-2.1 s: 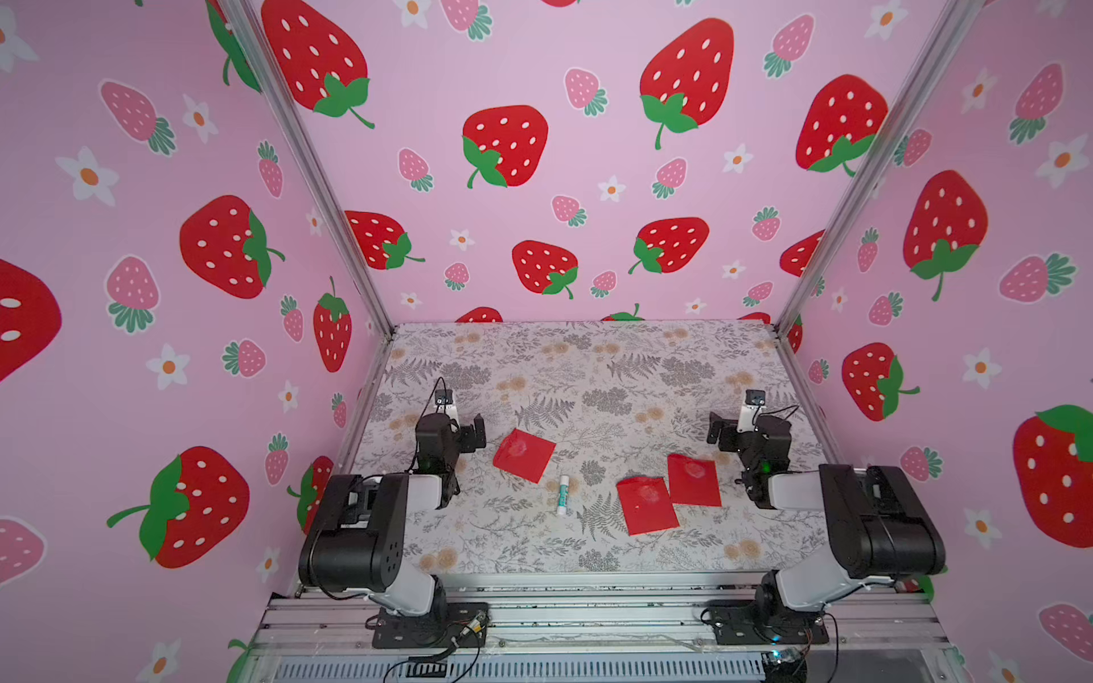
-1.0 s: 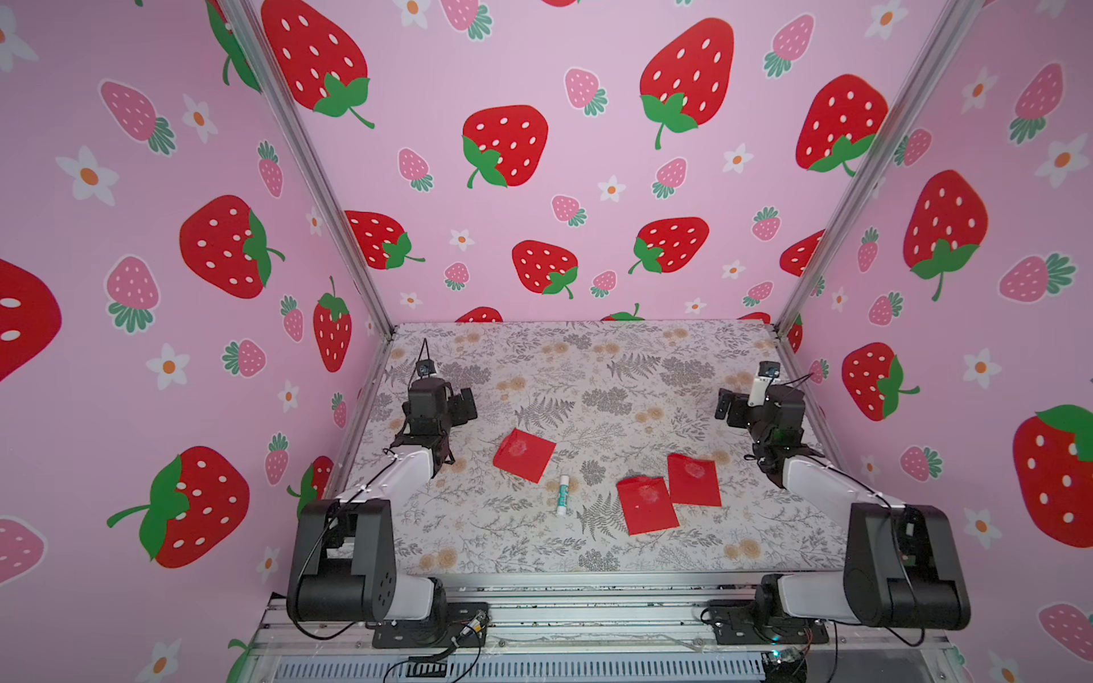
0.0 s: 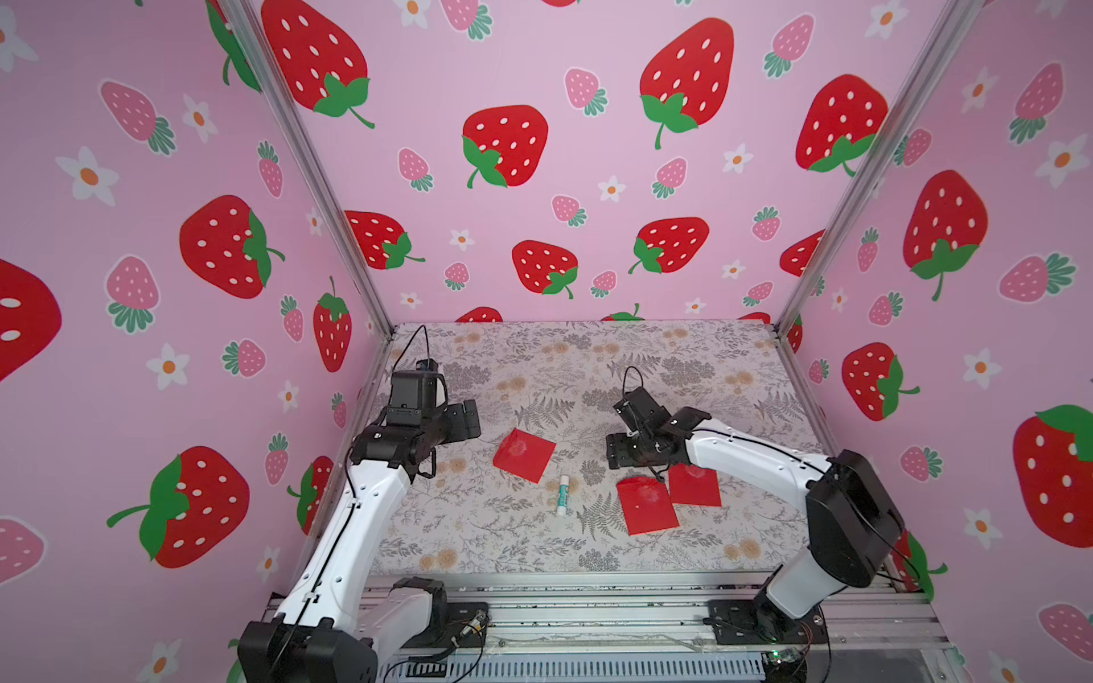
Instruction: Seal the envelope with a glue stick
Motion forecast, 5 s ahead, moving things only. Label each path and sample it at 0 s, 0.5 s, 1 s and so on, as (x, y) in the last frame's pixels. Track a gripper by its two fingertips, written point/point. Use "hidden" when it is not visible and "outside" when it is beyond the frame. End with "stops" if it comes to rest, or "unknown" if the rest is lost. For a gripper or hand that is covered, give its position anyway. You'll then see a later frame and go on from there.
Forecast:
teal and white glue stick: (562, 495) (562, 495) (562, 495) hidden hidden hidden (623, 471) (627, 487) (628, 500) stops
translucent glue stick cap: (564, 480) (564, 480) hidden hidden hidden hidden (612, 458) (614, 475) (614, 488) stops
robot's left gripper: (433, 421)/(475, 414) (430, 424)/(473, 417) (427, 424)/(470, 416) (426, 426)/(468, 418) (428, 434)/(467, 426) (466, 416)/(495, 417) (552, 428)/(569, 450) (597, 475)/(600, 504) (614, 484)/(615, 507) (616, 491)/(617, 507) (614, 489)/(614, 498)
robot's right gripper: (611, 456)/(641, 454) (591, 469)/(613, 469) (569, 485)/(590, 484) (573, 497)/(590, 495) (581, 504)/(590, 502) (606, 482)/(613, 481) (627, 484)/(630, 477) (635, 502)/(634, 492) (634, 520)/(633, 510) (632, 524)/(630, 514) (630, 514)/(628, 504)

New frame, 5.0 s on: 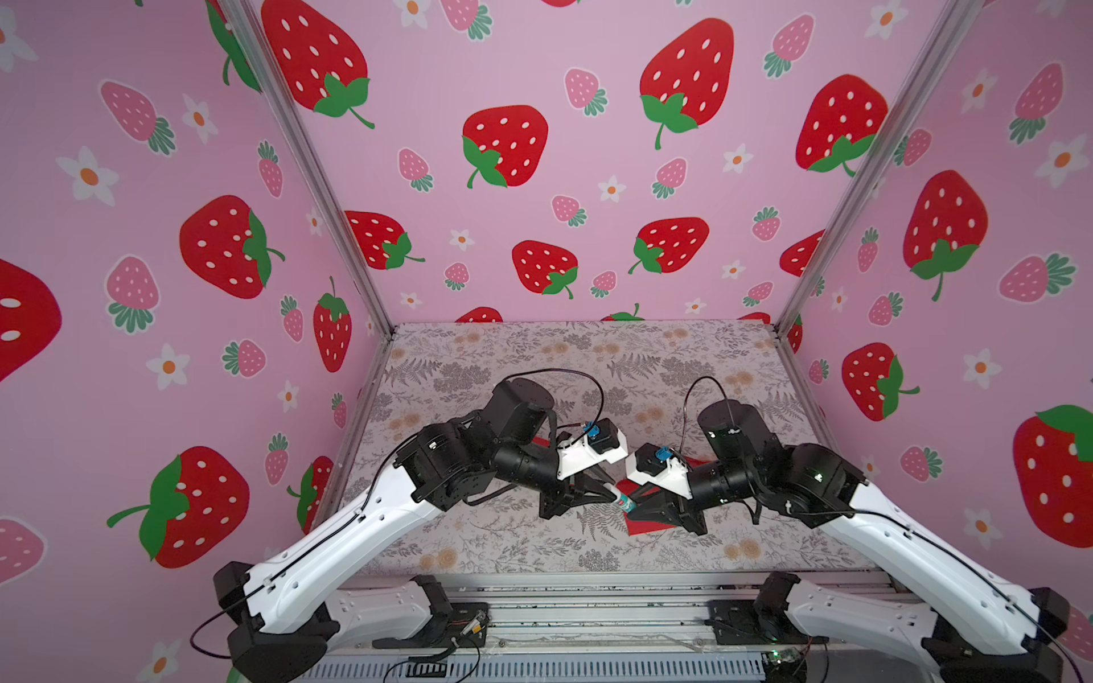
teal and white glue stick: (625, 502) (625, 485) (629, 474) (631, 472) (628, 473) (627, 471) (635, 455) (655, 412) (652, 394) (647, 406) (643, 420)
robot's left gripper: (614, 489)/(614, 498) (609, 469)/(612, 476) (595, 429)/(600, 435) (561, 409)/(566, 411) (550, 414)/(555, 416) (547, 414)/(556, 418) (543, 405)/(560, 411) (555, 370)/(574, 375) (594, 386)/(608, 399) (621, 406)/(628, 429) (649, 415)/(653, 431)
robot's right gripper: (630, 514)/(628, 504) (622, 491)/(624, 481) (630, 482)/(633, 473) (630, 484)/(633, 475) (627, 487)/(630, 478) (627, 486)/(631, 477) (631, 474)/(635, 466) (659, 418)/(665, 414) (644, 409)/(648, 404) (644, 425)/(643, 416) (634, 442)/(632, 433)

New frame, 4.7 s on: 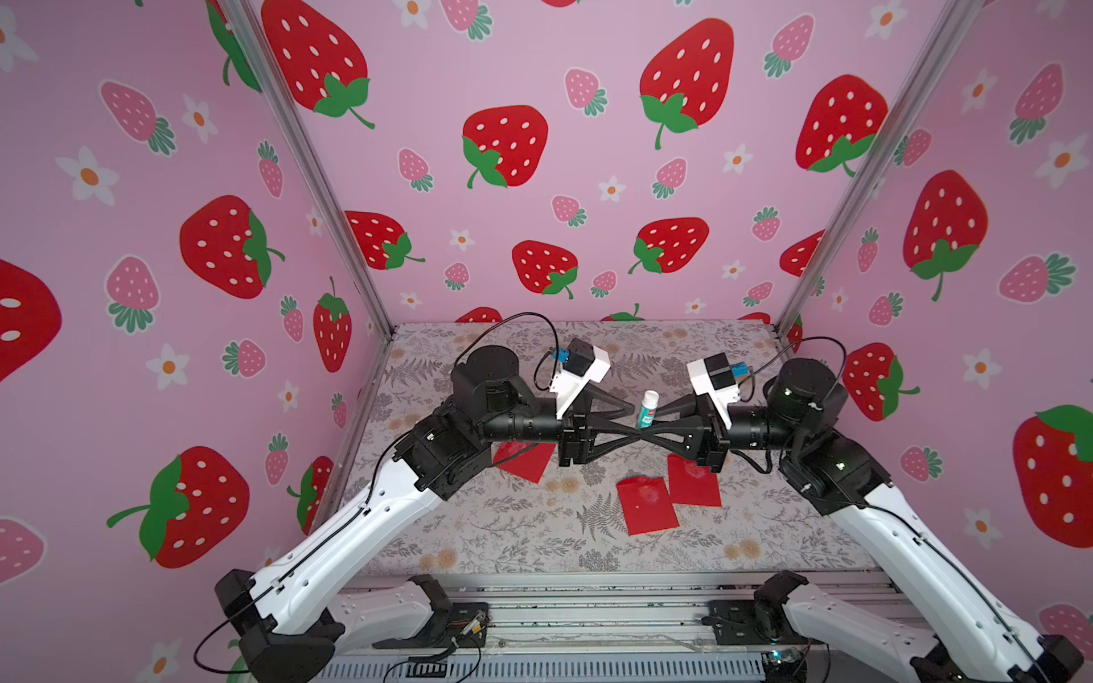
teal and white glue stick: (647, 413) (640, 425) (634, 395) (628, 365) (621, 336) (614, 311) (611, 307) (611, 307) (610, 306) (627, 333) (627, 380)
robot's left gripper: (634, 412)/(640, 434) (653, 419)/(655, 429) (656, 416)/(658, 425) (640, 352)/(644, 359) (625, 310)/(630, 315) (621, 295)/(626, 298) (617, 290)/(622, 293) (617, 291)/(622, 294) (616, 290)/(621, 293) (639, 319)/(643, 328) (660, 449)/(653, 464)
robot's right gripper: (640, 434)/(639, 425) (633, 444)/(631, 434) (637, 439)/(636, 423) (656, 384)/(668, 343) (626, 366)/(639, 324) (615, 353)/(623, 328) (617, 345)/(626, 322) (618, 342)/(626, 322) (624, 330)/(628, 319) (639, 362)/(637, 351) (656, 462)/(647, 452)

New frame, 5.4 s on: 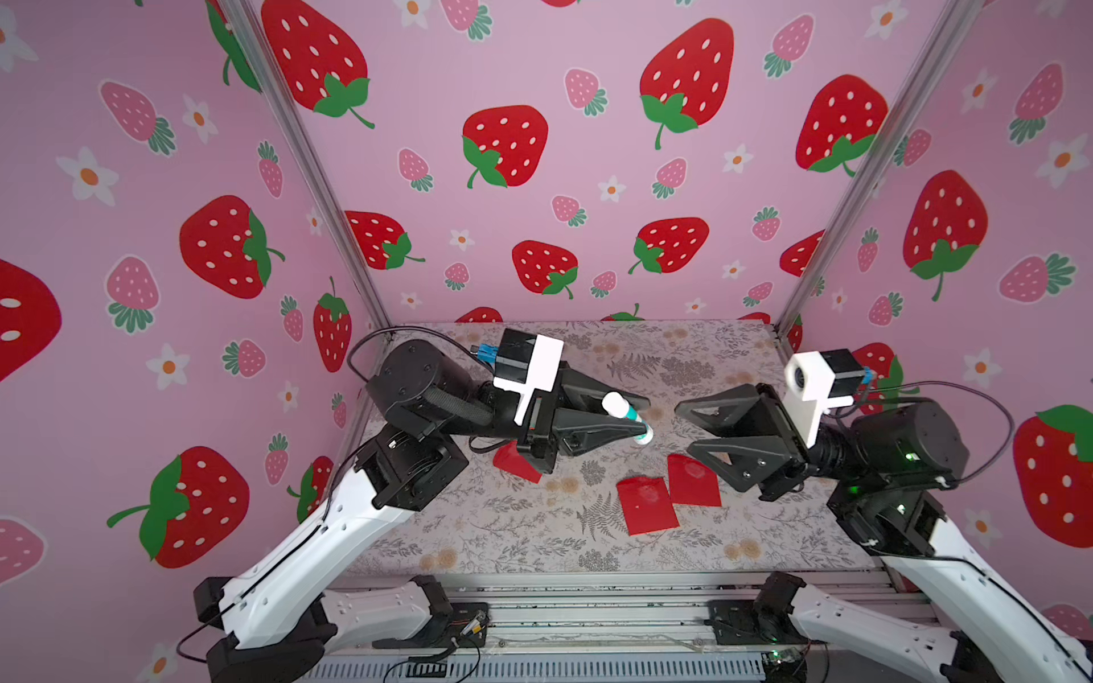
teal and white glue stick: (627, 418) (603, 345) (600, 338) (601, 334) (612, 365) (636, 447) (613, 441) (622, 368) (620, 343) (624, 356) (624, 394)
robot's left gripper: (646, 407)/(645, 422) (614, 329)/(618, 335) (608, 320)/(612, 325) (610, 319)/(615, 324) (629, 328)/(633, 337) (660, 458)/(651, 472) (635, 431)/(631, 448) (639, 344)/(643, 353) (633, 331)/(637, 339) (637, 336)/(641, 345) (661, 452)/(653, 467)
robot's right gripper: (687, 440)/(676, 407) (628, 370)/(638, 341) (620, 365)/(630, 334) (618, 359)/(622, 342) (632, 366)/(632, 356) (653, 468)/(646, 458) (684, 447)/(675, 401) (638, 381)/(648, 343) (629, 368)/(634, 351) (631, 372)/(634, 360) (646, 466)/(638, 453)

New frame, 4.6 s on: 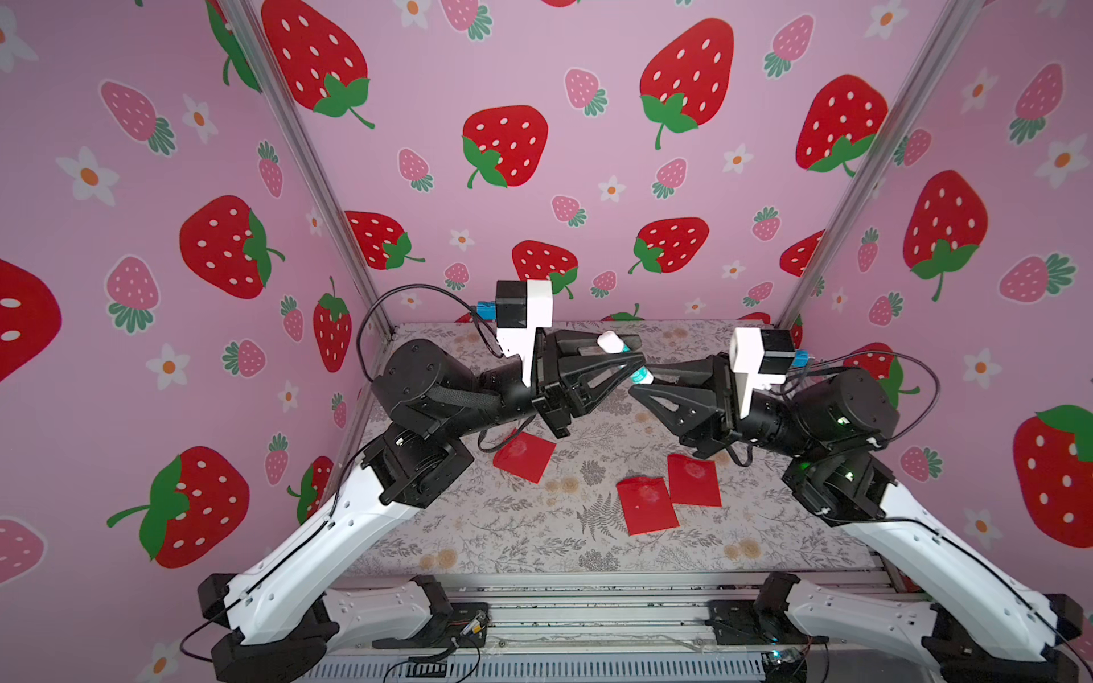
teal and white glue stick: (625, 359) (623, 403) (622, 447) (622, 397) (621, 356) (620, 352) (619, 352) (617, 349) (633, 392) (629, 447) (619, 444)
robot's left gripper: (642, 350)/(645, 360) (655, 468)/(646, 482) (643, 441)/(639, 456) (640, 356)/(644, 364) (634, 344)/(638, 350) (633, 339)/(637, 346) (632, 340)/(636, 346) (630, 336)/(635, 343) (647, 367)/(649, 377) (647, 482)/(639, 494) (628, 451)/(623, 466)
robot's right gripper: (635, 383)/(635, 371) (643, 484)/(634, 472) (671, 467)/(662, 428) (634, 384)/(644, 355) (624, 376)/(635, 351) (627, 375)/(637, 354) (626, 377)/(636, 356) (628, 375)/(633, 362) (640, 405)/(640, 394) (644, 507)/(637, 495) (676, 477)/(666, 436)

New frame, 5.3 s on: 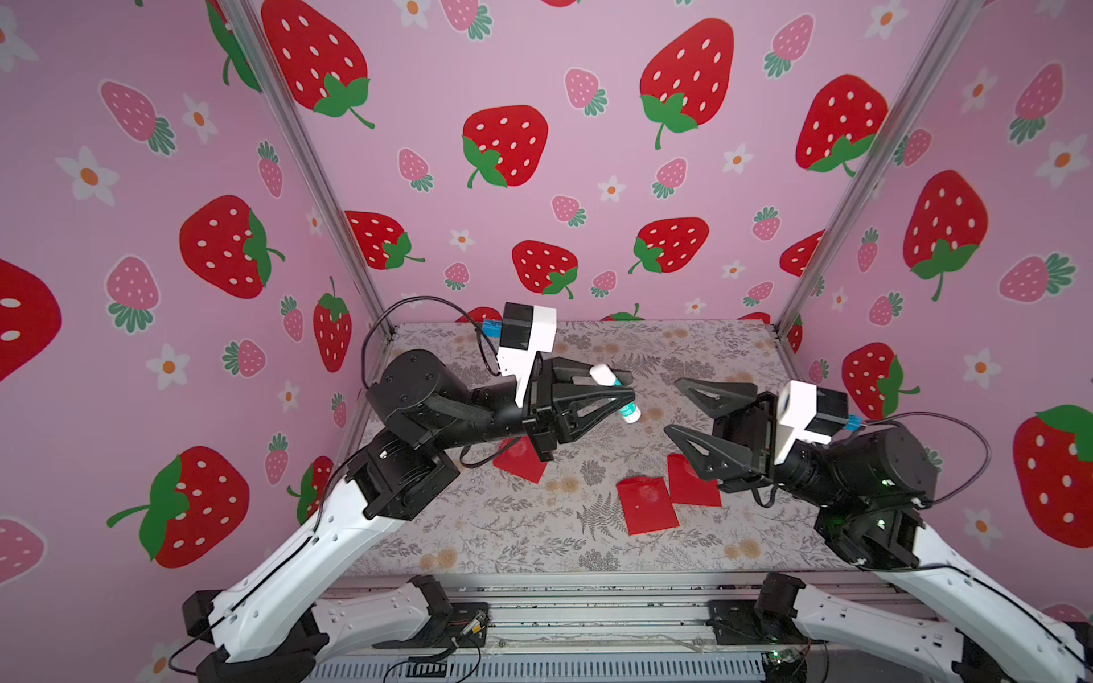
teal and white glue stick: (615, 393) (609, 354) (599, 339) (600, 330) (637, 313) (681, 343) (692, 400) (702, 431) (703, 435) (697, 448) (683, 463)
red envelope: (647, 504) (647, 504) (647, 504) (647, 504) (647, 504) (647, 504) (647, 504) (647, 504) (647, 504) (640, 512) (630, 522)
robot's left gripper: (631, 380)/(633, 390) (616, 339)/(620, 341) (606, 325)/(609, 326) (605, 320)/(607, 320) (586, 350)/(605, 351) (587, 436)/(615, 437) (606, 483)/(623, 495) (627, 469)/(636, 484) (628, 482)/(631, 489) (611, 501)/(611, 502) (598, 524)/(598, 524)
robot's right gripper: (664, 426)/(672, 385) (607, 387)/(628, 351) (594, 353)/(610, 332) (597, 340)/(605, 329) (636, 315)/(645, 307) (682, 342)/(690, 338) (696, 403)/(703, 402) (697, 433)/(703, 434) (698, 434)/(704, 436) (701, 446)/(708, 448) (666, 476)/(673, 477)

